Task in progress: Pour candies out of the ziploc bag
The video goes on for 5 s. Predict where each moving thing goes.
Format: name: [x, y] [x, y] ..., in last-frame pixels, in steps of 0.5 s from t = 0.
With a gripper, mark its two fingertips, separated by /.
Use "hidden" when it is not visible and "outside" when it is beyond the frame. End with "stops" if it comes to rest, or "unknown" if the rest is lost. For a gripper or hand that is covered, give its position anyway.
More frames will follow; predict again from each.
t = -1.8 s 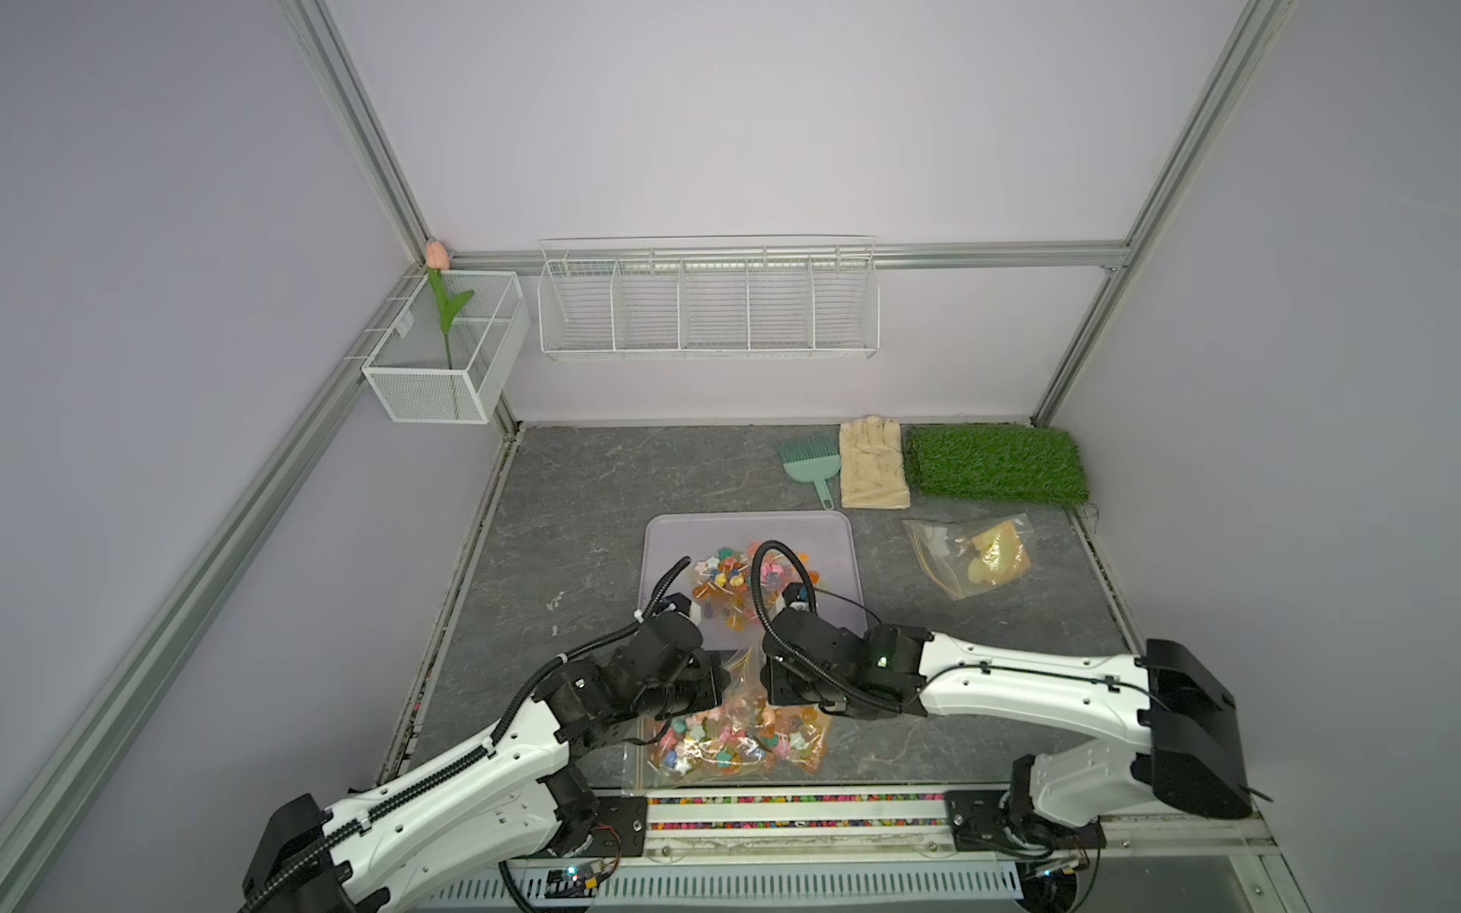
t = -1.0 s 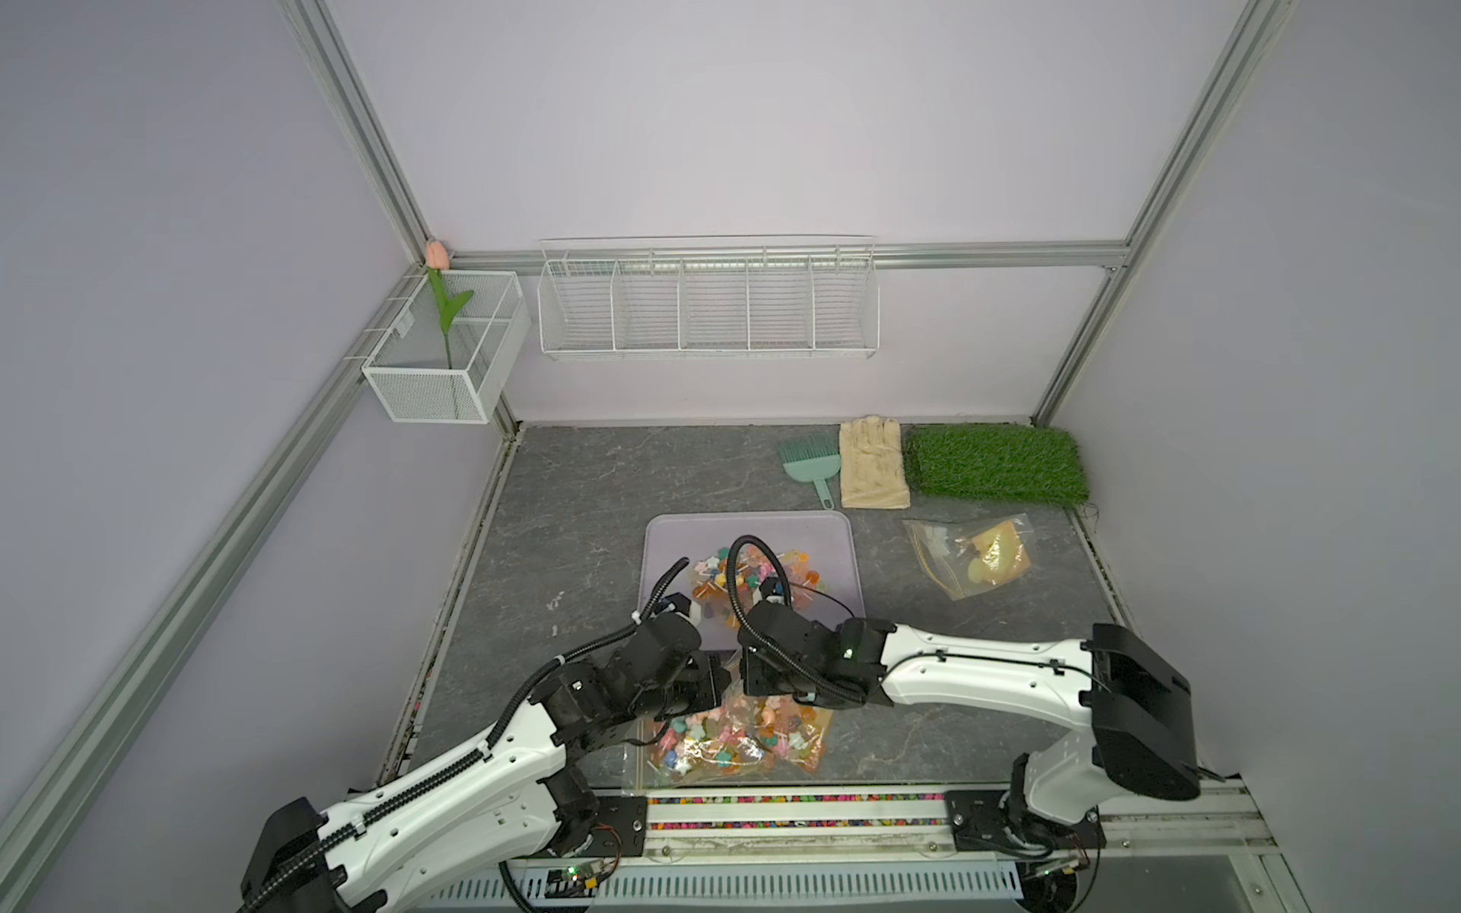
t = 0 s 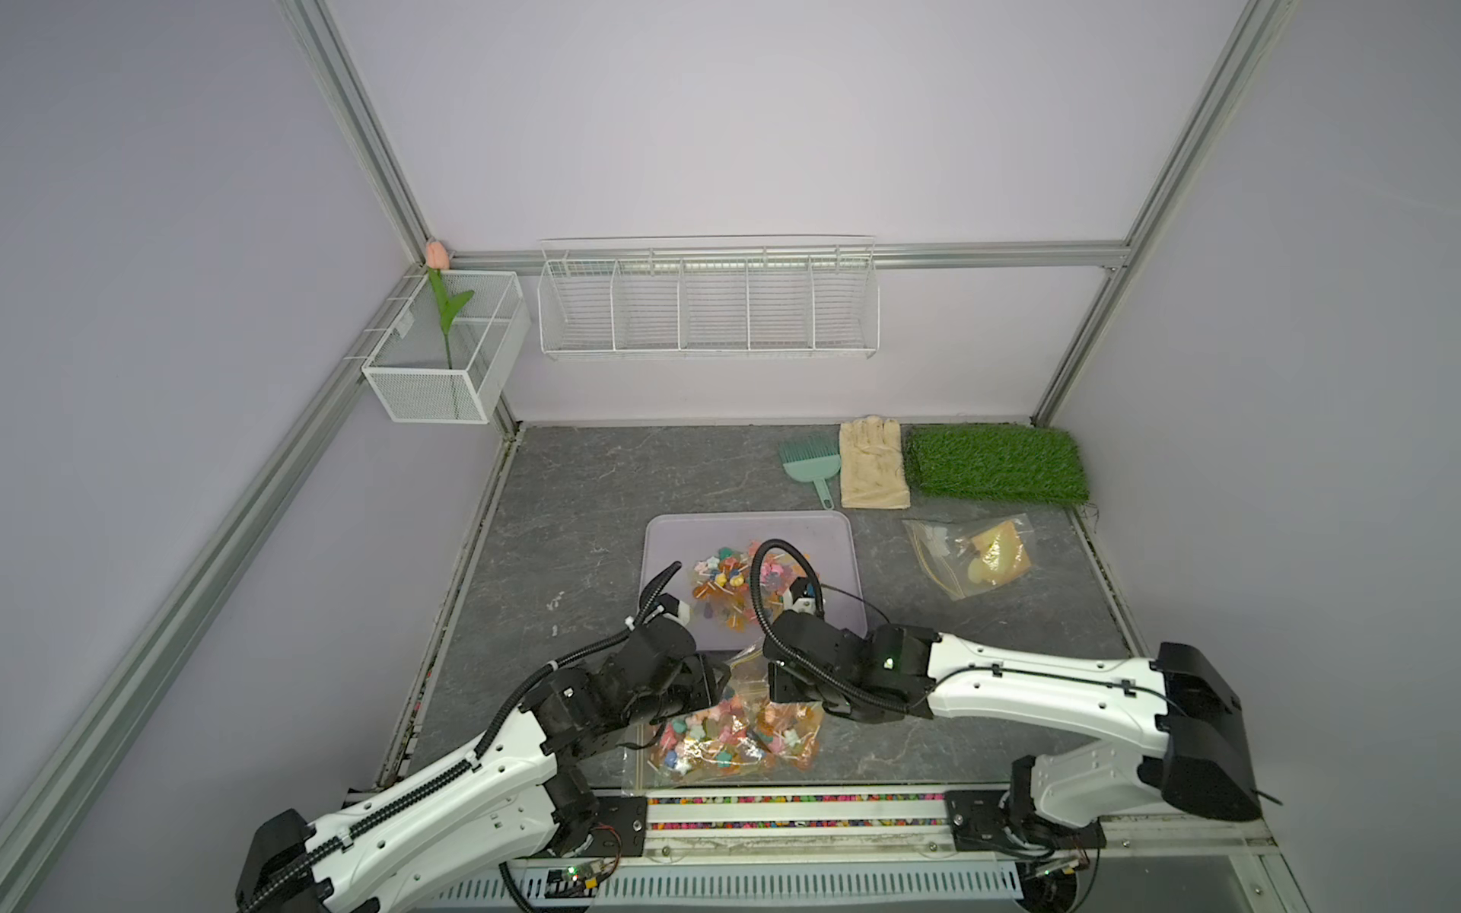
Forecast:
clear ziploc bag of candies: [774, 710] [779, 693] [784, 681] [787, 686] [788, 687] [788, 687] [786, 688] [783, 689] [781, 689] [782, 688] [804, 676]
robot's left gripper: [709, 677]/[728, 672] [666, 653]/[699, 645] [714, 620]/[750, 625] [727, 629]/[762, 640] [720, 642]/[755, 650] [729, 654]/[757, 661] [736, 664]/[748, 667] [740, 659]/[742, 660] [739, 659]/[741, 659] [738, 660]/[740, 660] [747, 652]/[749, 652]
robot's right gripper: [771, 666]/[774, 666] [749, 653]/[766, 651] [824, 621]/[852, 625] [844, 649]/[874, 656] [836, 651]/[866, 658] [836, 651]/[866, 658] [836, 649]/[866, 655] [825, 682]/[856, 687] [801, 704]/[822, 709] [812, 700]/[815, 701] [848, 685]/[849, 685]

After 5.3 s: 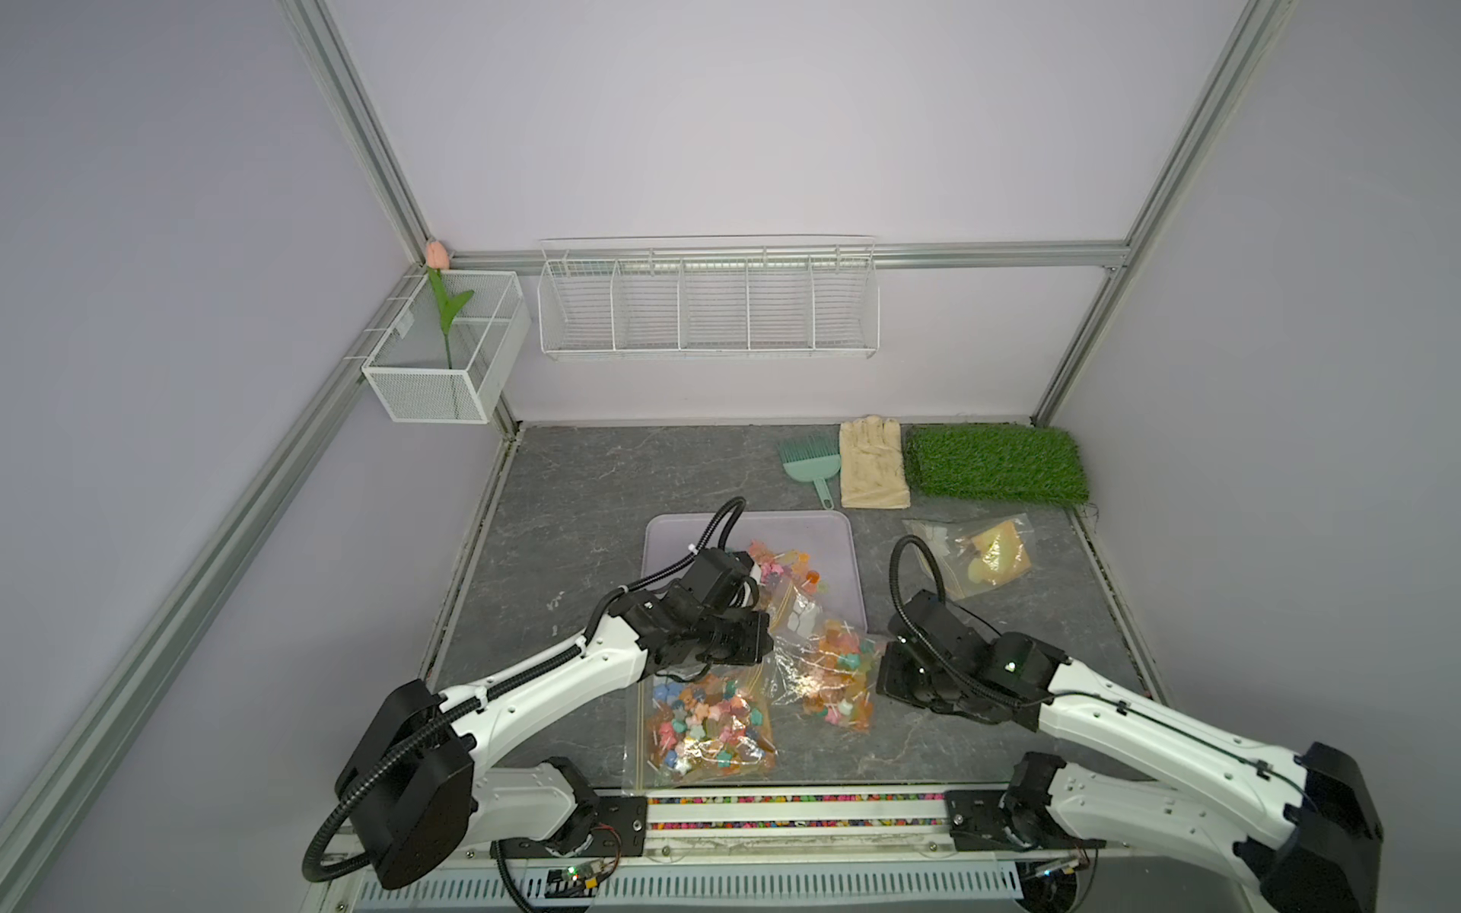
robot's left gripper: [769, 645]/[772, 645] [793, 645]/[796, 645] [783, 645]/[786, 645] [773, 640]/[802, 639] [756, 639]/[793, 633] [713, 633]/[755, 613] [633, 646]/[672, 612] [623, 652]/[663, 619] [623, 656]/[663, 622] [634, 654]/[674, 622] [704, 652]/[736, 634]
robot's right gripper: [876, 674]/[877, 674] [888, 681]/[903, 687] [851, 672]/[882, 682] [841, 648]/[872, 657] [817, 640]/[850, 645] [787, 616]/[824, 621] [734, 620]/[776, 622] [730, 639]/[767, 639] [738, 645]/[761, 644] [759, 648]/[761, 648] [760, 645]/[761, 645]

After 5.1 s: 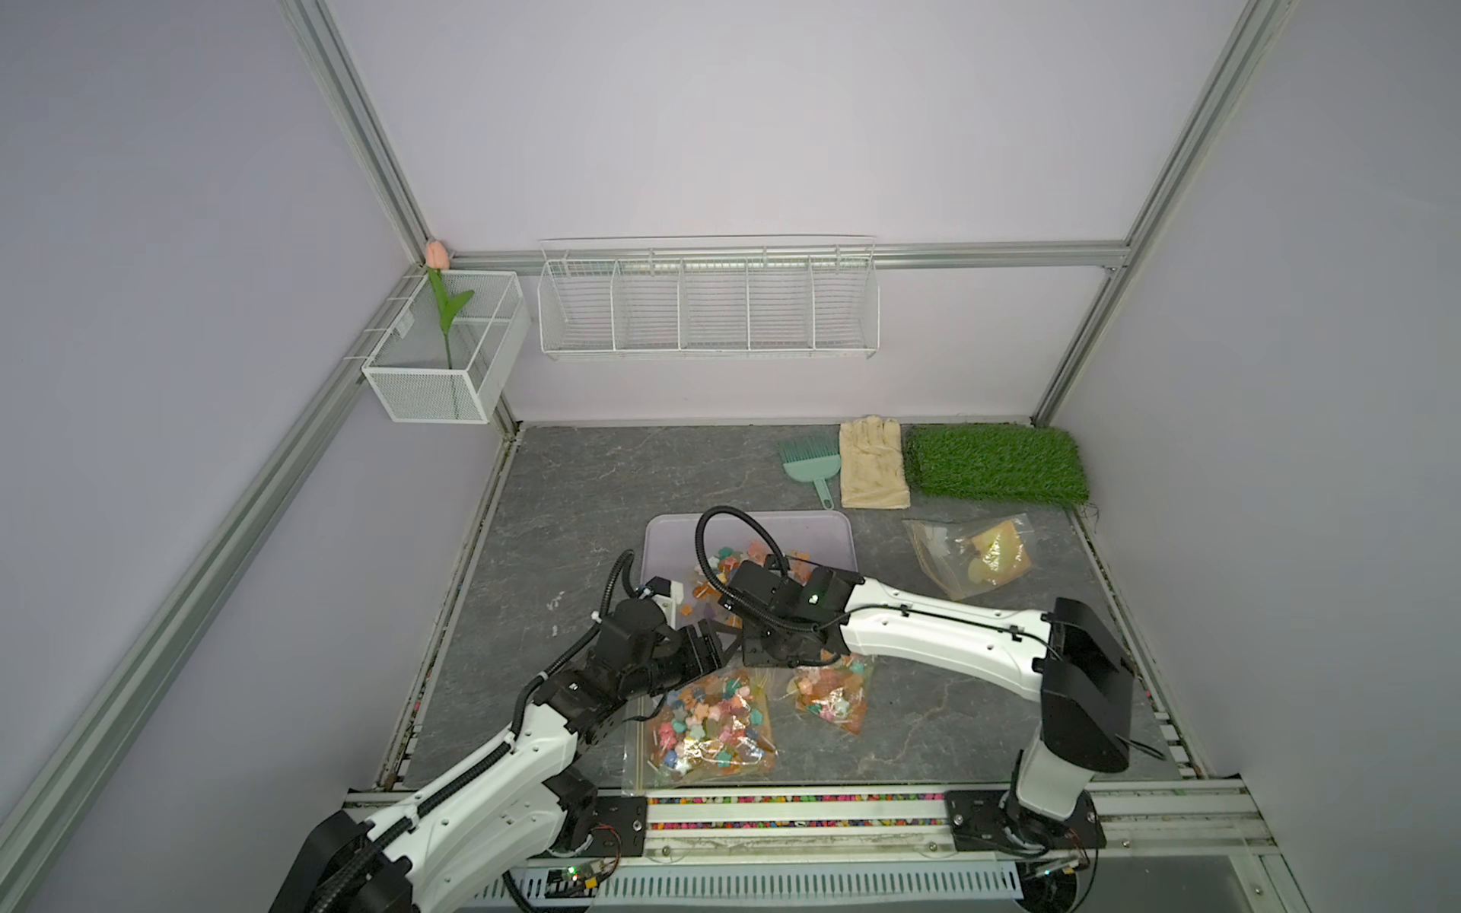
robot's left gripper: [713, 651]/[742, 635] [743, 641]/[759, 635] [755, 643]/[762, 641] [759, 641]/[761, 641] [745, 643]/[747, 642] [736, 641]/[741, 640] [690, 616]/[734, 602] [726, 610]/[771, 602] [746, 621]/[790, 613] [764, 636]/[798, 631] [781, 635]/[785, 635]
robot's right gripper: [759, 645]/[760, 645] [758, 644]/[760, 644] [761, 641]/[763, 641] [780, 638]/[782, 638] [785, 644]/[787, 644] [786, 643]/[789, 643] [780, 630]/[806, 630] [824, 621]/[854, 625] [844, 625]/[874, 631] [850, 631]/[880, 637] [856, 661]/[889, 675]

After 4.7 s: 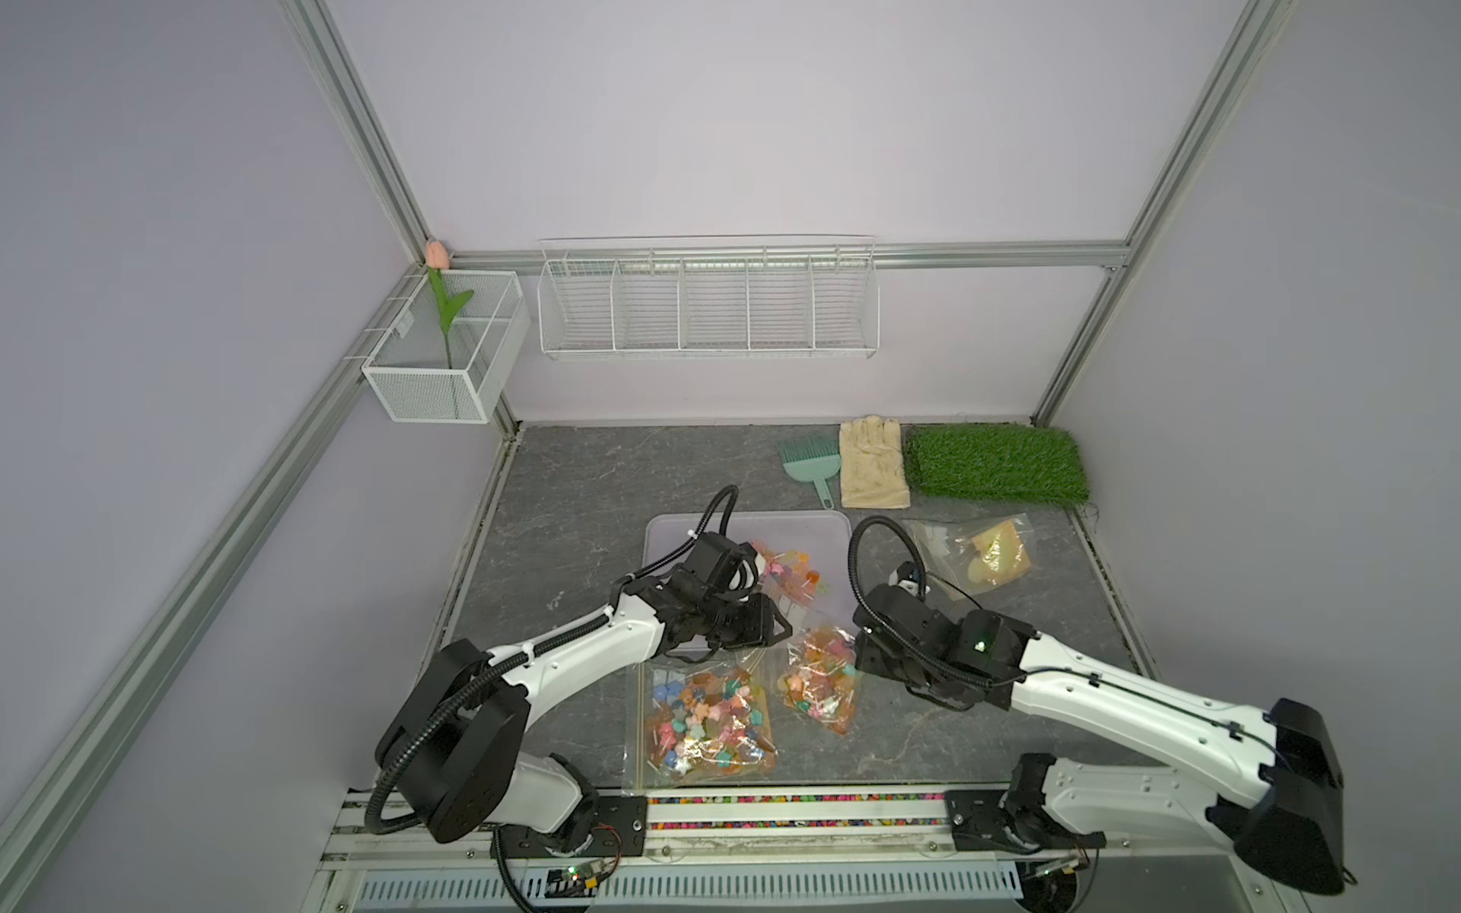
clear ziploc bag of candies: [817, 671] [819, 671] [818, 671] [816, 671] [816, 671] [817, 671] [817, 671] [820, 664] [828, 648] [839, 621] [859, 614]
robot's left gripper: [773, 636]/[791, 633] [781, 636]/[783, 636] [780, 638]/[782, 637] [779, 639]/[781, 639] [779, 640]/[781, 640] [782, 640]/[784, 639] [782, 641]/[785, 640] [785, 642]/[787, 642] [790, 628]/[793, 627] [799, 597]/[802, 597] [824, 582]/[826, 582]
robot's right gripper: [853, 639]/[883, 647] [850, 668]/[883, 685] [840, 666]/[863, 680] [831, 664]/[853, 677] [839, 668]/[850, 674] [848, 668]/[853, 671] [843, 666]/[853, 672] [845, 665]/[846, 665] [856, 633]/[858, 634] [873, 603]/[875, 604] [895, 594]/[897, 595]

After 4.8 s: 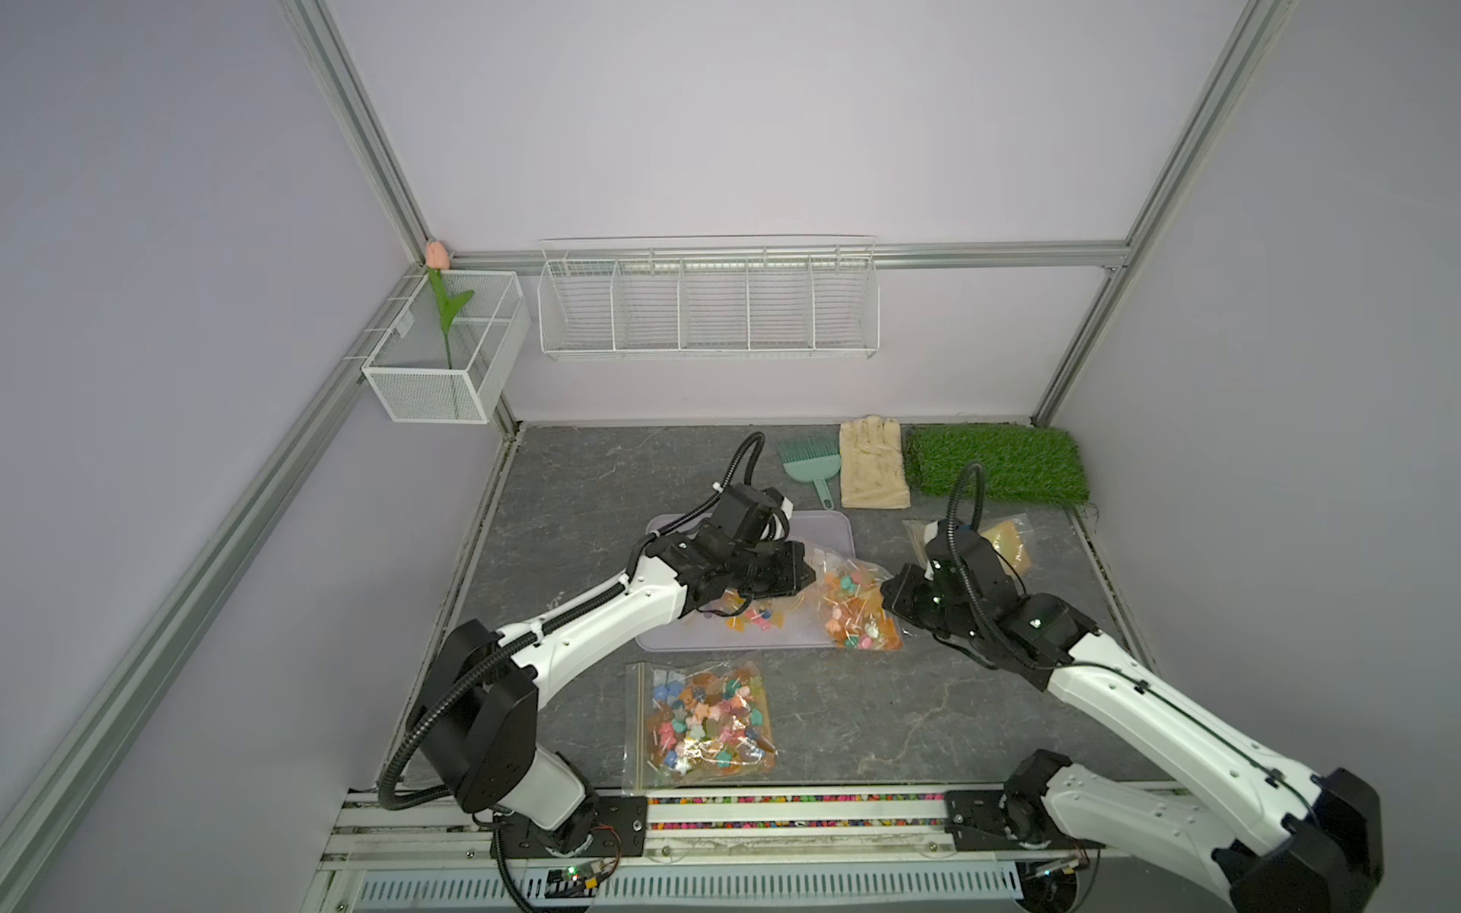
clear ziploc bag of candies: [849, 600] [877, 641] [881, 650] [881, 651] [885, 644] [891, 607] [866, 573] [844, 545] [839, 539] [832, 534] [827, 529]
robot's left gripper: [812, 578]/[815, 578] [853, 606]/[855, 606] [869, 604]/[871, 604] [871, 603]/[873, 603] [870, 605]/[873, 604] [856, 585]/[858, 585] [829, 547]/[831, 546] [810, 525]/[812, 524] [798, 533]/[800, 533] stops
robot's right gripper: [882, 584]/[883, 585] [920, 635]/[922, 636] [913, 640]/[929, 655] [906, 638]/[922, 654] [911, 636]/[911, 637] [913, 587]/[914, 587] [884, 544]/[885, 545] [859, 510]/[860, 511] [851, 503]/[852, 503] [836, 495]/[838, 496] [826, 490]/[827, 490]

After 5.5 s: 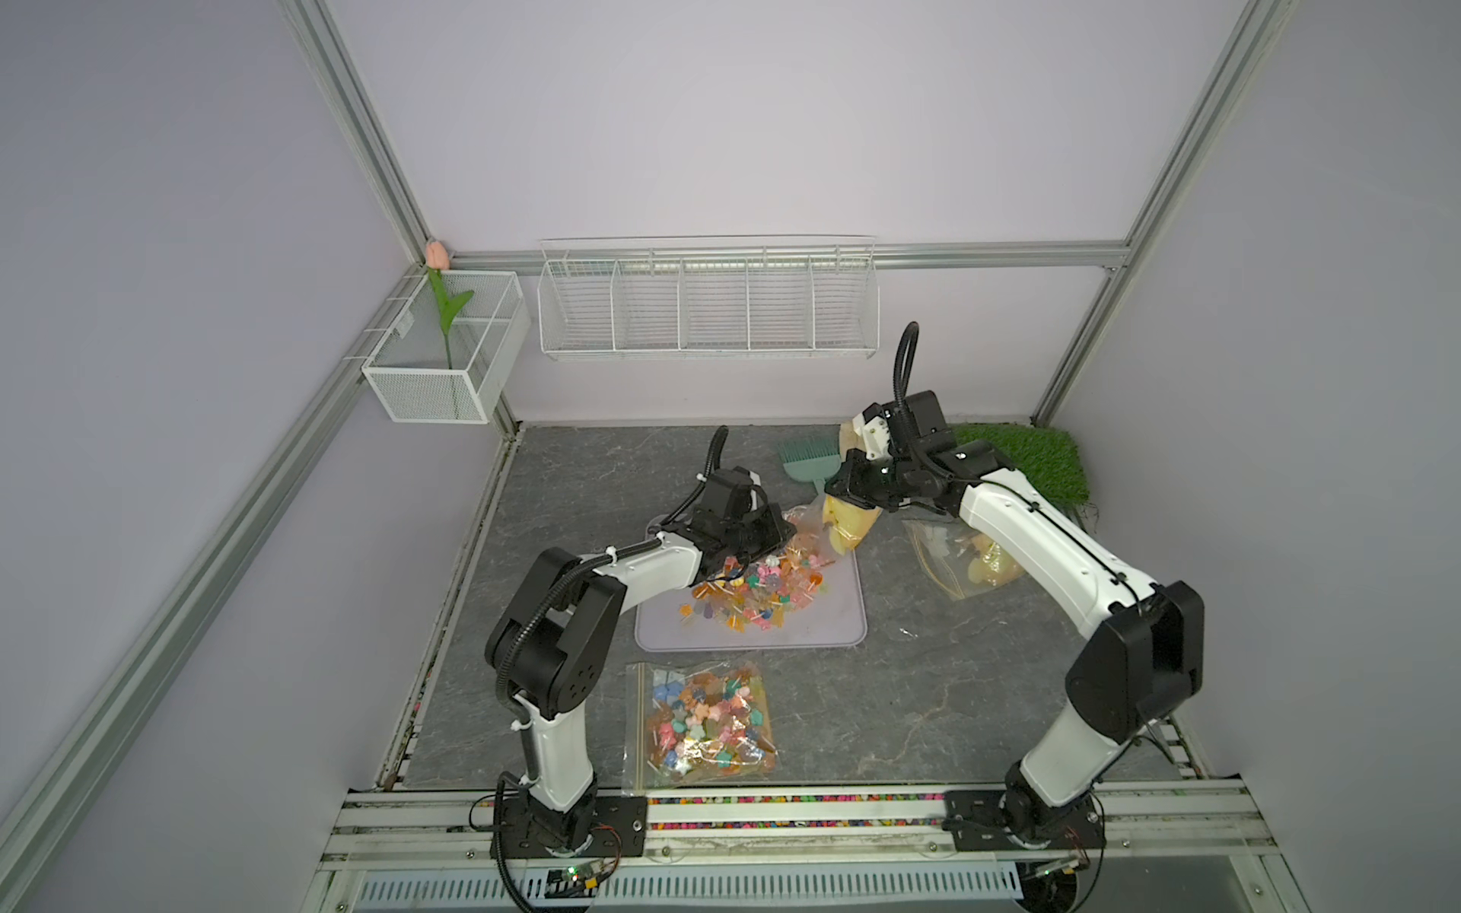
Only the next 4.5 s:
robot's left gripper: [794, 531]/[796, 530] [797, 530]/[798, 529] [799, 528]/[801, 527] [795, 535]/[797, 534] [774, 549]/[797, 535] [763, 540]/[790, 523] [787, 546]/[802, 536] [800, 548]/[802, 547] [788, 541]/[802, 533] [757, 531]/[786, 514]

